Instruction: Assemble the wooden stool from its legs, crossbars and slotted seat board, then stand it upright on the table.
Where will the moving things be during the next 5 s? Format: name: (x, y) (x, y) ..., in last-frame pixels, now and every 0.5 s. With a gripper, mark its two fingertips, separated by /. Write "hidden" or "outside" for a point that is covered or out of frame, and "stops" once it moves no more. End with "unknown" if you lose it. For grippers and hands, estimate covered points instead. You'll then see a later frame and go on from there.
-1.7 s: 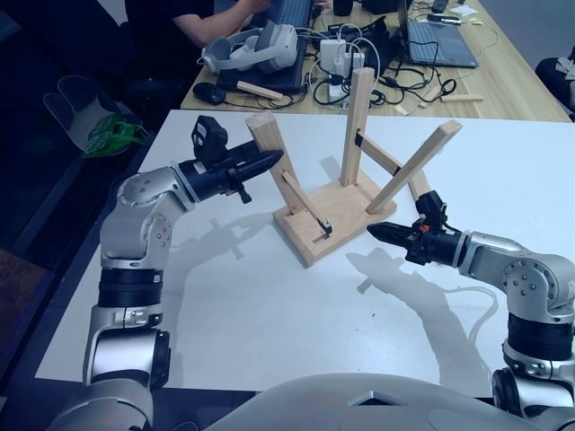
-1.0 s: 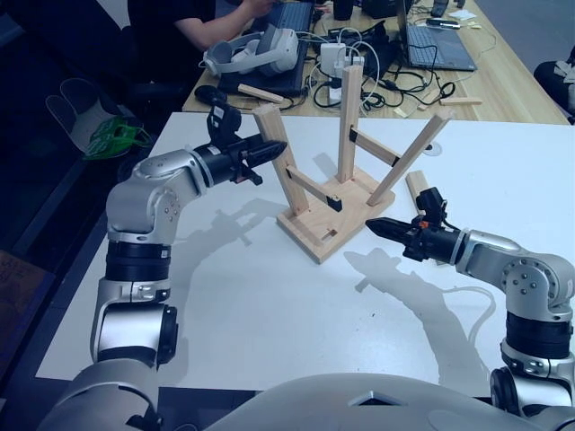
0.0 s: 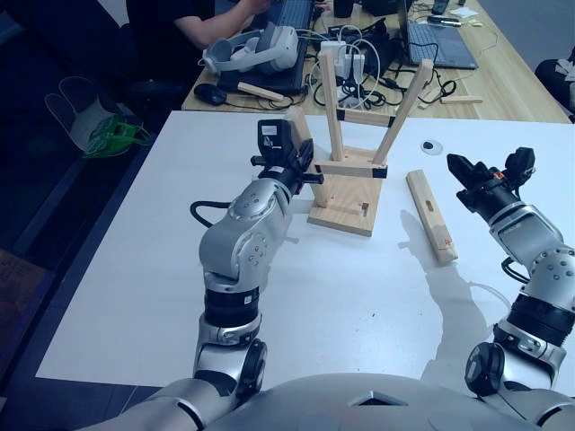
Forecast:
slotted wooden leg: (430, 215) (430, 215) (430, 215) (430, 215) (430, 215) (429, 215) (465, 120) (431, 31) (357, 47) (357, 45) (347, 39)
left gripper: (294, 136)/(312, 139) (283, 89)/(300, 91) (271, 41)/(288, 43) (253, 20)/(273, 18) (228, 30)/(261, 13) (216, 38)/(252, 18) (188, 7)/(228, 0) (312, 0)/(358, 0) (345, 3)/(389, 5) (347, 13)/(383, 20) (332, 3)/(364, 4)
right gripper: (447, 155)/(452, 154) (437, 182)/(443, 179) (426, 208)/(433, 204) (418, 224)/(434, 224) (424, 240)/(444, 235) (425, 233)/(444, 226) (446, 158)/(469, 155) (411, 55)/(451, 40) (339, 83)/(378, 50) (342, 84)/(381, 50) (339, 102)/(376, 60)

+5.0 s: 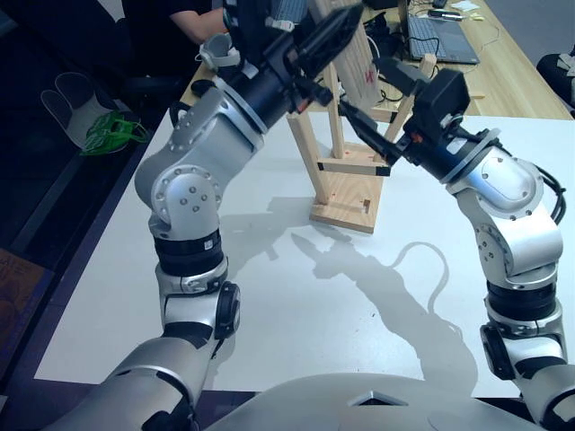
wooden stool frame: (350, 156) (350, 156) (350, 156) (350, 156) (350, 156) (350, 156) (363, 155) (373, 157) (373, 161) (371, 165) (371, 165)
slotted wooden leg: (347, 39) (346, 74) (356, 93) (365, 92) (398, 103) (451, 124) (455, 158) (462, 161) (457, 158) stops
left gripper: (332, 3)/(364, 4) (328, 94)/(343, 118) (333, 141)/(341, 172) (350, 127)/(359, 159) (332, 113)/(344, 139) (288, 114)/(304, 126) (305, 122)/(323, 138) (319, 130)/(339, 147) (325, 126)/(344, 143) (332, 123)/(352, 140) (331, 119)/(352, 135)
right gripper: (339, 102)/(376, 60) (340, 99)/(369, 54) (327, 94)/(339, 61) (324, 73)/(329, 54) (373, 74)/(384, 63) (446, 96)/(466, 94) (457, 132)/(477, 130) (461, 137)/(480, 134) (450, 136)/(466, 133) (442, 140)/(458, 135) (435, 144)/(450, 139)

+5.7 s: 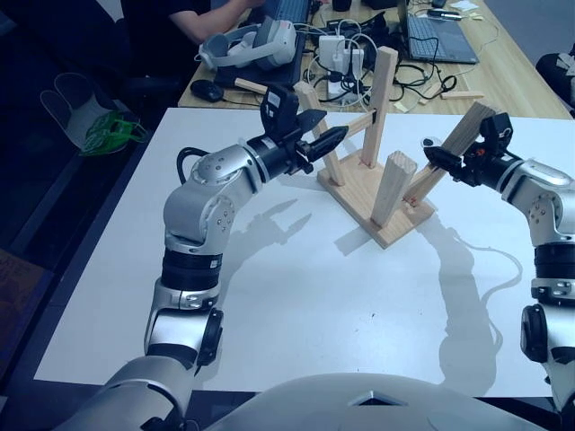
wooden stool frame: (370, 164) (373, 165) (376, 166) (379, 167) (385, 168) (416, 171) (426, 173) (411, 174) (402, 175) stops
slotted wooden leg: (451, 153) (456, 156) (461, 160) (466, 161) (471, 154) (494, 145) (491, 137) (464, 134) (449, 132) stops
left gripper: (327, 112)/(349, 127) (277, 89)/(299, 93) (226, 66)/(250, 58) (189, 55)/(213, 37) (204, 91)/(224, 73) (211, 106)/(229, 88) (215, 107)/(232, 91) (217, 108)/(234, 93) (234, 133)/(248, 123) (280, 183)/(286, 182) (319, 215)/(323, 216)
right gripper: (423, 149)/(438, 145) (410, 132)/(423, 127) (397, 116)/(408, 110) (382, 109)/(390, 102) (354, 144)/(361, 136) (411, 153)/(418, 147) (412, 148)/(420, 144) (372, 88)/(383, 85) (447, 56)/(461, 56) (531, 161)/(537, 159) (478, 212)/(481, 210)

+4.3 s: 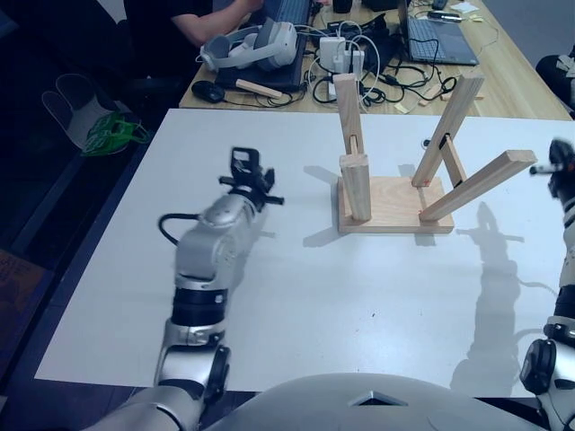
wooden stool frame: (402, 176) (402, 177) (402, 178) (402, 181) (396, 189) (392, 191) (397, 191) (402, 191) (394, 190) (387, 186) (392, 177)
slotted wooden leg: (447, 129) (446, 130) (446, 130) (447, 134) (447, 141) (443, 142) (441, 137) (438, 133) (438, 137) (438, 142) (435, 141)
left gripper: (264, 171)/(271, 168) (303, 202)/(308, 202) (335, 226)/(338, 229) (335, 227)/(338, 229) (329, 233)/(332, 236) (327, 237)/(330, 239) (334, 240)/(338, 243) (342, 243)/(346, 246) (331, 239)/(334, 241) (319, 231)/(322, 234) (319, 223)/(321, 226)
right gripper: (553, 141)/(560, 139) (499, 192)/(504, 190) (455, 233)/(457, 230) (450, 238)/(452, 235) (449, 248)/(451, 245) (449, 247)/(451, 244) (454, 236)/(457, 233) (459, 224)/(462, 222) (449, 234)/(452, 230) (444, 241)/(446, 237) (448, 236)/(450, 232)

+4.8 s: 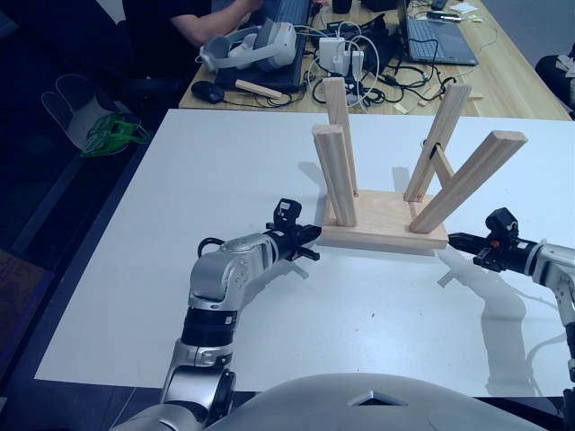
wooden stool frame: (392, 181) (393, 170) (394, 158) (393, 149) (392, 147) (391, 154) (390, 163) (389, 169) stops
slotted wooden leg: (437, 141) (432, 141) (427, 141) (422, 144) (419, 151) (415, 161) (412, 170) (409, 180) stops
left gripper: (319, 226)/(322, 229) (318, 219)/(321, 221) (318, 211)/(321, 214) (317, 206)/(320, 208) (318, 201)/(321, 204) (319, 196)/(322, 199) (320, 194)/(323, 196) (320, 192)/(322, 193) (319, 194)/(322, 195) (319, 214)/(322, 217) (319, 218)/(322, 221)
right gripper: (447, 239)/(448, 235) (451, 231)/(453, 227) (455, 224)/(457, 219) (457, 216)/(459, 212) (459, 212)/(462, 207) (461, 206)/(465, 200) (463, 202)/(467, 197) (462, 200)/(466, 196) (459, 204)/(462, 201) (449, 218)/(452, 215) (444, 219)/(447, 216)

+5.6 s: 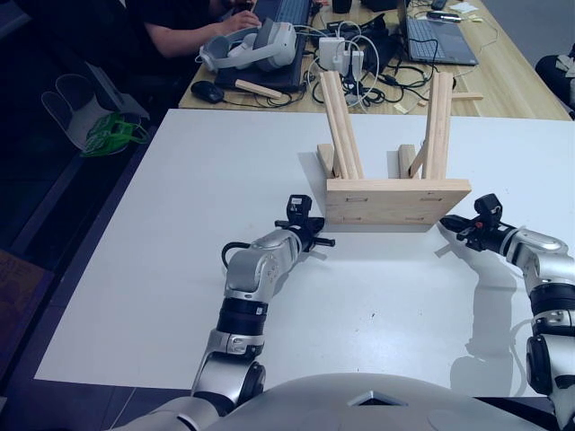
wooden stool frame: (391, 168) (391, 168) (390, 168) (389, 172) (391, 171) (393, 162) (394, 150) (397, 134) (398, 118) (399, 105) (397, 99)
slotted wooden leg: (409, 179) (409, 179) (409, 179) (409, 183) (412, 186) (414, 181) (413, 167) (414, 161) (413, 157) (416, 154) (417, 154)
left gripper: (322, 217)/(325, 220) (323, 218)/(326, 221) (322, 216)/(325, 219) (321, 222)/(323, 224) (319, 216)/(322, 219) (317, 203)/(320, 206) (315, 189)/(318, 192) (315, 176)/(318, 178) (314, 161)/(316, 163) (313, 142)/(317, 144) (313, 136)/(317, 138)
right gripper: (439, 220)/(443, 217) (438, 222)/(441, 218) (438, 221)/(442, 216) (440, 223)/(445, 218) (446, 224)/(450, 219) (450, 212)/(455, 207) (454, 197)/(457, 190) (461, 178)/(465, 172) (465, 164)/(469, 156) (469, 157)/(474, 149) (471, 151)/(476, 143)

